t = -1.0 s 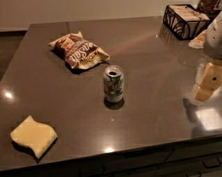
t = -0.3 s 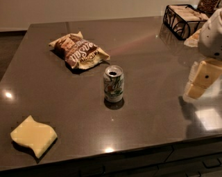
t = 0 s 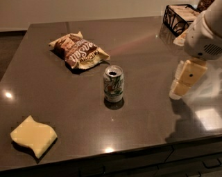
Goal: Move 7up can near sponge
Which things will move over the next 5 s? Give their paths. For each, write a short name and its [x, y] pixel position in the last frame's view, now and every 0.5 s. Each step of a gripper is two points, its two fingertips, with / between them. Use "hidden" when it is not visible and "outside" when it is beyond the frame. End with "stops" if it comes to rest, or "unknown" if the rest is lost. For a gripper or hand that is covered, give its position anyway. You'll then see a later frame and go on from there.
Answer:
7up can: [113, 84] [113, 84] [113, 84] [113, 84] [113, 84] [113, 84] [111, 84] [103, 85] [87, 91] [75, 97] [68, 102]
robot gripper: [174, 97]/[174, 42] [151, 98]/[152, 47] [136, 101]/[137, 52] [126, 103]/[126, 55] [118, 103]/[118, 59] [112, 98]/[112, 67] [109, 92]/[109, 72] [101, 92]/[101, 73] [86, 98]/[86, 78] [72, 104]/[74, 83] [64, 110]/[66, 88]

